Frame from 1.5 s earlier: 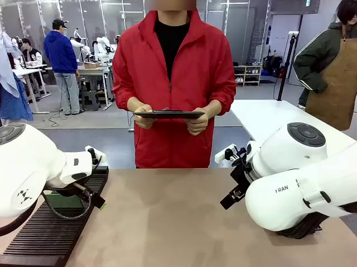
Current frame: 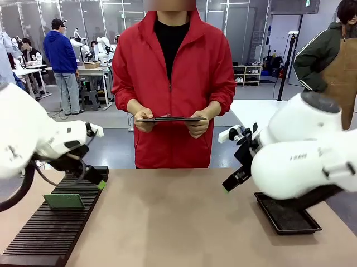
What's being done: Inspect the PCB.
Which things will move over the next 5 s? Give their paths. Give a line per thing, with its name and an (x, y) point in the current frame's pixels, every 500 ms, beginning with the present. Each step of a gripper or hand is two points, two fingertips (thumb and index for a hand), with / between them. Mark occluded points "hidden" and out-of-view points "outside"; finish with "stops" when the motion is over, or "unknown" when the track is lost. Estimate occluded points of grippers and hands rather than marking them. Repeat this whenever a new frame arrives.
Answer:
red pen: (165, 116) (165, 115) (165, 115) (166, 115) (166, 114) (167, 114) (169, 114) (171, 114) stops
robot's left gripper: (102, 185)/(84, 175) (75, 169)/(64, 169) (16, 170)/(19, 177) outside outside outside outside outside (21, 192)/(13, 174) (33, 198)/(26, 178) (30, 200)/(28, 178)
robot's right gripper: (244, 176)/(225, 187) (258, 169)/(245, 171) (300, 176)/(298, 163) outside outside stops

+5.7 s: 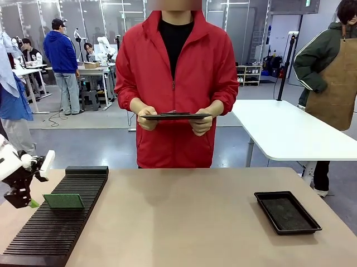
green circuit board: (64, 201) (64, 201) (64, 201) (65, 200) (65, 200) (61, 191) (66, 184) (73, 179) (75, 179) (86, 153) (100, 146)
robot's left gripper: (35, 205)/(45, 181) (40, 207)/(49, 184) (45, 206)/(52, 192) (49, 205)/(54, 194) (51, 203)/(51, 202) (46, 196)/(47, 195) (45, 193)/(45, 193) (68, 192)/(67, 192) (66, 192)/(66, 192) (84, 160)/(84, 160) (101, 151)/(101, 151)

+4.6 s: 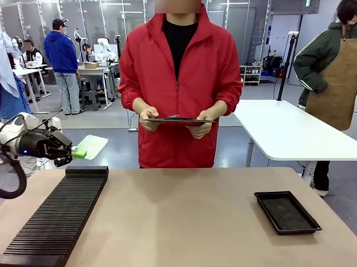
green circuit board: (89, 147) (103, 145) (110, 142) (110, 142) (110, 142) (110, 142) (110, 142) (110, 142) (112, 141) (119, 135) (130, 123)
red pen: (173, 116) (167, 116) (174, 117) (177, 118) (174, 120) (171, 121) (168, 119) (169, 119) (170, 119) (171, 123) (172, 124)
hand on the left: (157, 115)/(162, 123) (148, 117)/(156, 125) (154, 118)/(160, 125) (160, 118)/(165, 126) (154, 118)/(161, 128) (123, 130)/(132, 140) (103, 138)/(113, 150) (106, 138)/(113, 149) (110, 136)/(114, 147) (118, 130)/(115, 137) (129, 118)/(126, 127)
hand on the right: (198, 118)/(186, 126) (194, 116)/(186, 124) (196, 116)/(191, 124) (201, 117)/(196, 125) (201, 117)/(195, 127) (195, 116)/(191, 128) (190, 113)/(186, 125) (189, 113)/(186, 125) (190, 112)/(186, 125) (194, 116)/(192, 129) (198, 118)/(196, 131)
robot's left gripper: (87, 156)/(87, 156) (104, 149)/(104, 149) (111, 145)/(111, 146) (110, 146)/(111, 146) (110, 146)/(111, 146) (110, 146)/(111, 146) (110, 146)/(111, 146) (110, 146)/(111, 147) (110, 145)/(111, 148) (107, 136)/(108, 156) (106, 136)/(108, 157)

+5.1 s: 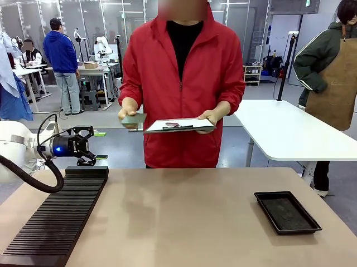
green circuit board: (134, 119) (156, 110) (177, 100) (183, 101) (186, 97) (184, 93) (184, 90) (187, 90) (198, 93) (217, 92) (213, 103)
clipboard with white paper: (180, 125) (180, 123) (180, 121) (181, 121) (182, 122) (182, 120) (182, 118) (186, 119) (192, 120) (196, 122) (194, 123)
red pen: (172, 124) (173, 122) (173, 119) (174, 119) (174, 120) (175, 118) (175, 117) (179, 117) (184, 119) stops
hand on the left: (132, 114)/(131, 125) (150, 105)/(148, 114) (168, 96)/(166, 103) (172, 94)/(172, 101) (172, 94)/(175, 98) (175, 93)/(177, 90) (176, 92)/(176, 88) (178, 91)/(179, 86) (186, 90)/(190, 87) (203, 87)/(207, 91) (199, 102)/(203, 107)
hand on the right: (199, 118)/(196, 131) (199, 117)/(196, 129) (199, 115)/(195, 127) (199, 115)/(196, 127) (199, 116)/(196, 128) (200, 115)/(196, 127) (199, 114)/(195, 126) (203, 114)/(198, 126) (207, 115)/(203, 127) (210, 116)/(205, 128) (207, 118)/(202, 128)
robot's left gripper: (106, 136)/(108, 157) (105, 136)/(107, 158) (105, 136)/(107, 158) (105, 136)/(107, 158) (105, 136)/(106, 158) (64, 140)/(67, 164) outside/(5, 196) outside stops

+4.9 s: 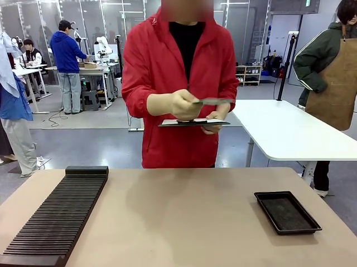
green circuit board: (214, 102) (212, 107) (211, 113) (210, 118) (211, 120) (213, 122) stops
clipboard with white paper: (194, 122) (194, 124) (194, 126) (194, 128) (196, 129) stops
hand on the left: (199, 101)/(202, 106) (199, 107)/(204, 111) (199, 113)/(205, 117) (199, 118)/(206, 123) (201, 119)/(207, 124) (202, 120)/(208, 125) (203, 120)/(208, 126) (203, 121)/(207, 127) (203, 122)/(206, 129) (202, 121)/(205, 128) (202, 119)/(204, 127)
hand on the right: (207, 117)/(202, 127) (207, 119)/(202, 130) (207, 121)/(203, 132) (206, 122)/(203, 135) (206, 121)/(205, 135) stops
robot's right gripper: outside outside outside (340, 164)/outside (293, 139)/(302, 99) (242, 139)/(242, 102) (222, 141)/(221, 106) (218, 142)/(217, 110) (213, 132)/(213, 120) (213, 128)/(213, 125) (213, 128)/(213, 127)

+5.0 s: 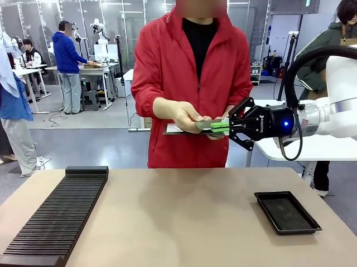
green circuit board: (212, 124) (212, 125) (213, 126) (213, 126) (213, 126) (213, 126) (218, 133) (260, 153) (279, 168) (291, 181) (293, 188)
clipboard with white paper: (198, 129) (198, 129) (198, 130) (196, 130) (190, 130) (186, 130) (186, 129) (189, 124) (188, 123) (186, 123) (181, 125)
red pen: hidden hidden hidden hidden hidden hidden (179, 127) (180, 122) (175, 113) (168, 103) (164, 102)
hand on the left: (202, 119)/(204, 127) (202, 120)/(204, 128) (202, 120)/(204, 129) (202, 120)/(202, 131) (192, 111)/(200, 134) (178, 104)/(194, 133) (176, 101)/(187, 122) (184, 115)/(180, 121) (178, 110)/(174, 114) (168, 100)/(169, 104) (162, 96)/(166, 102)
hand on the right: (205, 117)/(207, 136) (206, 118)/(207, 136) (206, 118)/(207, 137) (205, 118)/(204, 137) (201, 121)/(200, 137) (198, 121)/(196, 136) (199, 121)/(197, 135) (203, 118)/(199, 129) (203, 118)/(199, 127) (201, 118)/(198, 127) (196, 119)/(193, 130)
robot's right gripper: (213, 128)/(213, 127) (213, 130)/(213, 129) (213, 129)/(213, 128) (213, 129)/(213, 128) (213, 129)/(213, 128) (213, 129)/(213, 128) (217, 136)/(216, 135) (267, 166)/(267, 166) (296, 192)/(296, 191) (302, 200)/(302, 200) (302, 202)/(301, 201)

